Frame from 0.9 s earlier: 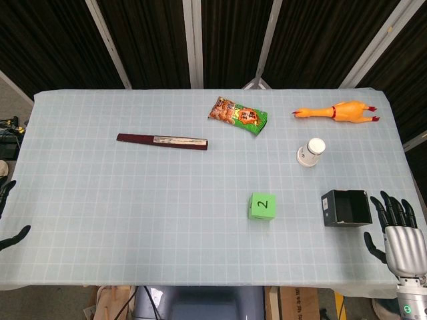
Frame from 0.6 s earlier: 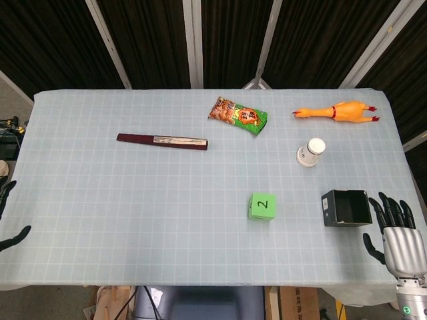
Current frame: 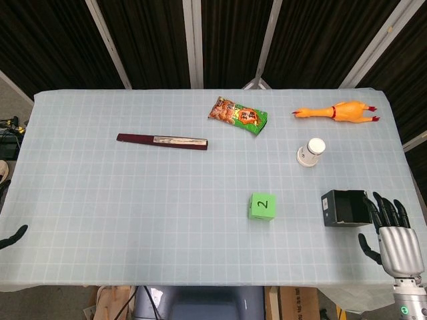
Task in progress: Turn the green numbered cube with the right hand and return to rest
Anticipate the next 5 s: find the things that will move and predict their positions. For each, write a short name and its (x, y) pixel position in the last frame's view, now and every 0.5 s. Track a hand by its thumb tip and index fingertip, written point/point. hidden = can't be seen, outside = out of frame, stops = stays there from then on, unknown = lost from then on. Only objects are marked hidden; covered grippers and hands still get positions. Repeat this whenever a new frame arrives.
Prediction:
green numbered cube: (262, 207) (262, 207) (262, 207) (262, 207) (262, 207) (262, 207) (262, 207) (265, 207) (269, 207) (273, 207) (278, 204)
right robot hand: (360, 235)/(364, 198) (309, 216)/(300, 181) (274, 209)/(259, 186) (255, 224)/(241, 204) (256, 231)/(240, 212) (259, 232)/(244, 213) (262, 232)/(248, 213) (265, 232)/(252, 213) (272, 235)/(259, 216) (279, 237)/(266, 218) (288, 236)/(276, 217)

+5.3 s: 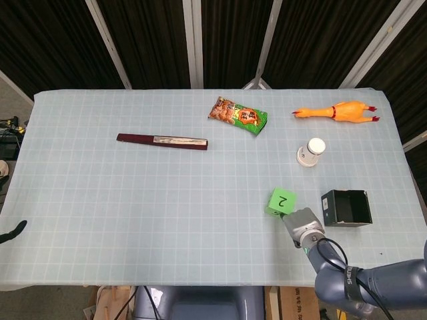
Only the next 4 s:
green numbered cube: (281, 203) (286, 200) (289, 197) (291, 193) (291, 191) stops
left robot hand: (26, 221)/(9, 176) (26, 221)/(8, 176) (26, 221)/(8, 176) (26, 221)/(8, 176) (26, 221)/(8, 176) (26, 221)/(8, 176) (25, 222)/(7, 177) (24, 223)/(5, 178) (20, 225)/(1, 180)
right robot hand: (294, 235)/(282, 215) (302, 230)/(291, 211) (308, 224)/(299, 205) (311, 215)/(303, 197) (311, 207)/(305, 191) (313, 199)/(307, 183) (319, 185)/(315, 159) (330, 183)/(329, 144) (358, 245)/(360, 207)

